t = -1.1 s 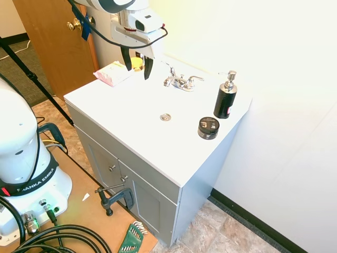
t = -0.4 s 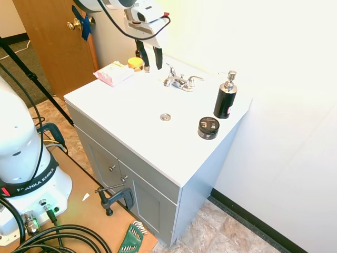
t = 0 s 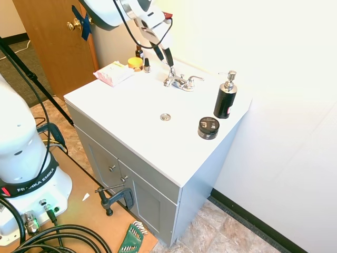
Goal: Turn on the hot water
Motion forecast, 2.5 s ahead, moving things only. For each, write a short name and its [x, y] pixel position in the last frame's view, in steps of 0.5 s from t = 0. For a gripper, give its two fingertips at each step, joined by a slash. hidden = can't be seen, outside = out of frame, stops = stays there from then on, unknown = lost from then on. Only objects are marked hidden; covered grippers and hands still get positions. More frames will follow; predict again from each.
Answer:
gripper: [171, 64]/[162, 58] [173, 60]/[166, 54] [173, 69]/[166, 64] [168, 78]/[161, 71] [169, 75]/[163, 68] [174, 72]/[166, 68]

